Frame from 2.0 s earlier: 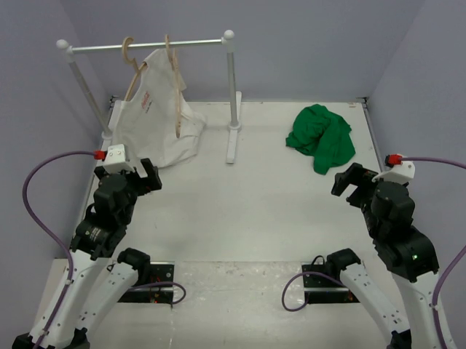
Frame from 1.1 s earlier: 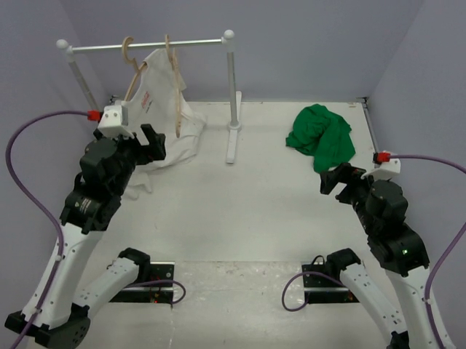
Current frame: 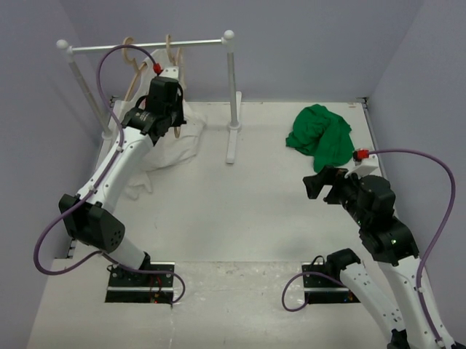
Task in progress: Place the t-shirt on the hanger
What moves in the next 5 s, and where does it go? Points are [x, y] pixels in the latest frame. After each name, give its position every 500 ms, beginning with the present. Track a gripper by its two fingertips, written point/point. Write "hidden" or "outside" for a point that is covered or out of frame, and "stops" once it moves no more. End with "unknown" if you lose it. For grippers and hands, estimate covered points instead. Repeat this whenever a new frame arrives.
green t-shirt: [321, 137] [321, 137] [321, 137] [316, 144] [310, 152] [280, 176] [257, 181] [257, 182] [265, 182] stops
beige hanger: [176, 86] [179, 111] [182, 132] [184, 136] [186, 140] [172, 133] [162, 129] [161, 130] [164, 132] [166, 133] [172, 135]
robot's left gripper: [177, 116]/[177, 116] [168, 117]/[168, 117] [172, 167]/[172, 167] [176, 179]/[176, 179] [172, 175]/[173, 175] [160, 170]/[160, 170] [155, 169]/[156, 169] [155, 169]/[156, 169] [158, 170]/[158, 170] [160, 171]/[160, 171] [162, 172]/[163, 172]
robot's right gripper: [305, 177]/[331, 179] [297, 170]/[322, 174] [312, 137]/[333, 146] [329, 144]/[338, 147] [296, 155]/[296, 155] [275, 130]/[275, 130] [291, 104]/[291, 104] [317, 158]/[339, 166] [248, 216]/[261, 208] [249, 220]/[261, 212] [257, 224]/[265, 220]

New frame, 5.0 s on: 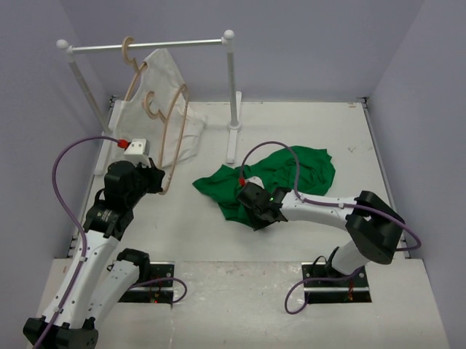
green t-shirt: [267, 182] [265, 182] [265, 181] [272, 175] [279, 169] stops
beige hanger: [170, 135] [196, 142] [218, 149] [226, 159] [234, 169] [238, 176] [236, 173] [233, 167] [241, 166] [242, 168] [245, 164]
robot's left gripper: [162, 172]/[163, 172] [169, 172]/[169, 172] [193, 187]/[193, 187] [199, 192]/[199, 192] [200, 198]/[200, 198] [205, 201]/[206, 201] [204, 200]/[204, 200] [204, 194]/[204, 194] [210, 193]/[210, 193] [210, 198]/[210, 198] [214, 193]/[215, 193]
robot's right gripper: [256, 225]/[266, 220] [264, 214]/[264, 214] [282, 158]/[282, 158] [293, 174]/[293, 174] [295, 138]/[295, 138] [291, 138]/[291, 138] [294, 137]/[295, 137] [294, 137]/[294, 137] [285, 141]/[285, 141] [296, 133]/[296, 133] [288, 135]/[288, 135]

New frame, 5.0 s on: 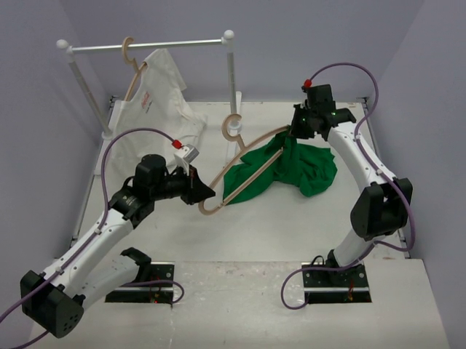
green t-shirt: [282, 167] [285, 159] [274, 161] [269, 166] [268, 180] [269, 190] [272, 194] [273, 195] [278, 186] stops
beige hanger: [245, 164] [250, 155] [245, 150] [249, 148] [257, 166] [265, 175] [269, 176] [268, 175] [272, 162] [271, 162] [268, 163]
robot's left gripper: [214, 193]/[215, 193] [223, 187]/[223, 187] [216, 174]/[217, 174] [221, 171]/[221, 171] [217, 183]/[217, 183] [217, 189]/[218, 189] [217, 187]/[217, 188] [191, 156]/[209, 168] [201, 180]/[212, 184] [223, 187]/[227, 192] [233, 186]/[236, 189]
robot's right gripper: [288, 135]/[288, 135] [275, 126]/[275, 126] [243, 162]/[243, 162] [240, 158]/[246, 155] [274, 141]/[292, 126] [274, 163]/[279, 143] [267, 167]/[266, 166] [266, 165]/[266, 165] [271, 151]/[271, 150] stops

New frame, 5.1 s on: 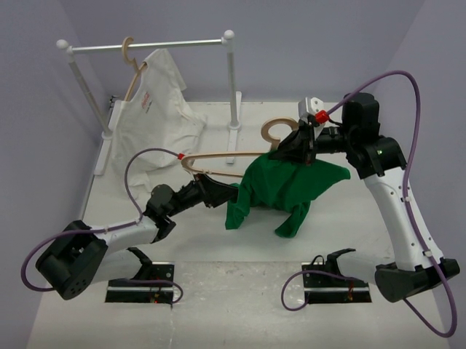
green t-shirt: [280, 186] [281, 185] [286, 192] [289, 187] [289, 189] [287, 190] [285, 191] [282, 194] [280, 190] [274, 179] [256, 174]
beige hanger: [268, 164] [270, 161] [285, 169] [282, 160] [282, 162] [279, 165] [279, 168] [280, 173] [279, 175] [264, 155] [255, 154]
robot's left gripper: [237, 188]/[239, 190] [238, 188]/[238, 188] [199, 148]/[199, 148] [210, 152]/[219, 151] [228, 177]/[236, 174] [230, 172]/[235, 169] [238, 179]/[238, 179] [216, 169]/[216, 169] [212, 146]/[212, 146] [232, 135]/[232, 135] [223, 117]/[234, 121]
robot's right gripper: [270, 154]/[270, 153] [271, 151]/[271, 150] [284, 159]/[284, 158] [281, 147]/[281, 147] [279, 153]/[279, 152] [276, 155]/[276, 155] [274, 153]/[274, 153] [277, 165]/[277, 164] [279, 171]/[279, 170] [256, 147]/[257, 146] [255, 144]/[255, 144]

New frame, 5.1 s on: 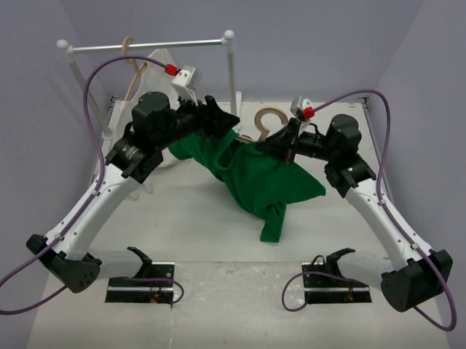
green t-shirt: [254, 173] [255, 183] [256, 187] [256, 184] [237, 175] [225, 163] [224, 135] [236, 130] [223, 125] [201, 121] [153, 147]
beige hanger: [254, 153] [259, 162] [261, 164] [260, 157] [242, 146] [226, 130] [214, 96] [226, 89] [209, 80] [179, 65] [141, 79]
robot's left gripper: [222, 112]/[238, 118] [250, 117]/[253, 129] [266, 136]/[266, 136] [264, 128]/[264, 128] [241, 112]/[241, 112] [220, 96]/[220, 96] [209, 50]/[209, 50] [215, 50]/[215, 50] [211, 49]/[211, 49] [174, 29]/[174, 29] [116, 33]/[116, 33]
robot's right gripper: [256, 145]/[257, 144] [263, 160]/[263, 159] [264, 161]/[264, 160] [265, 171]/[266, 145] [290, 145]/[311, 130] [299, 139]/[324, 133] [239, 173]/[255, 155] [187, 173]/[204, 163] [197, 195]/[197, 195] [219, 187]/[241, 172] [284, 164]/[309, 157]

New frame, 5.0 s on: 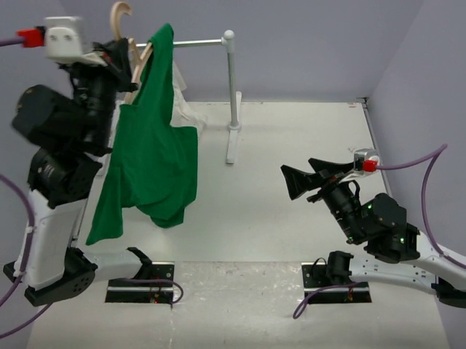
green t-shirt: [149, 149] [171, 151] [178, 132] [184, 138] stops
beige hanger: [138, 81] [163, 101] [174, 78] [183, 88] stops
robot's left gripper: [127, 37]/[127, 37] [160, 67]/[161, 67] [170, 35]/[170, 35] [178, 53]/[179, 53] [184, 51]/[184, 51] [181, 58]/[181, 58] [171, 74]/[195, 69] [120, 100]/[152, 91] [99, 168]/[132, 160] [102, 171]/[133, 164] [110, 171]/[141, 164]
robot's right gripper: [283, 164]/[309, 157] [277, 167]/[304, 159] [280, 164]/[308, 156] [277, 165]/[304, 157] [274, 165]/[302, 158] [273, 165]/[300, 157] [271, 163]/[298, 155] [288, 149]/[316, 148] [332, 163]/[363, 166] [330, 173]/[360, 175] [331, 173]/[361, 177]

